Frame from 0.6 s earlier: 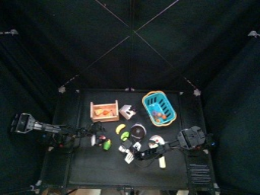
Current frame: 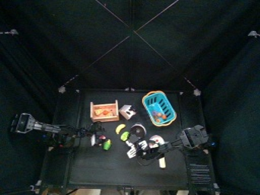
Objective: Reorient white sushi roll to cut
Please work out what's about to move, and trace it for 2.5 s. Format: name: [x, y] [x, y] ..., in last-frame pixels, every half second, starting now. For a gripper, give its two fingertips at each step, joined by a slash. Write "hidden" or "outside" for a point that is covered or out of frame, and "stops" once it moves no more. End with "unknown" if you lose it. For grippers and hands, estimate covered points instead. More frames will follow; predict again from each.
white sushi roll: [130, 143] [134, 145] [135, 146] [135, 147] [133, 148] [133, 148]
robot's right gripper: [129, 149]/[134, 144] [132, 150]/[138, 147] [133, 150]/[139, 149] [132, 151]/[138, 150] [129, 152]/[138, 151] [129, 155]/[137, 154]

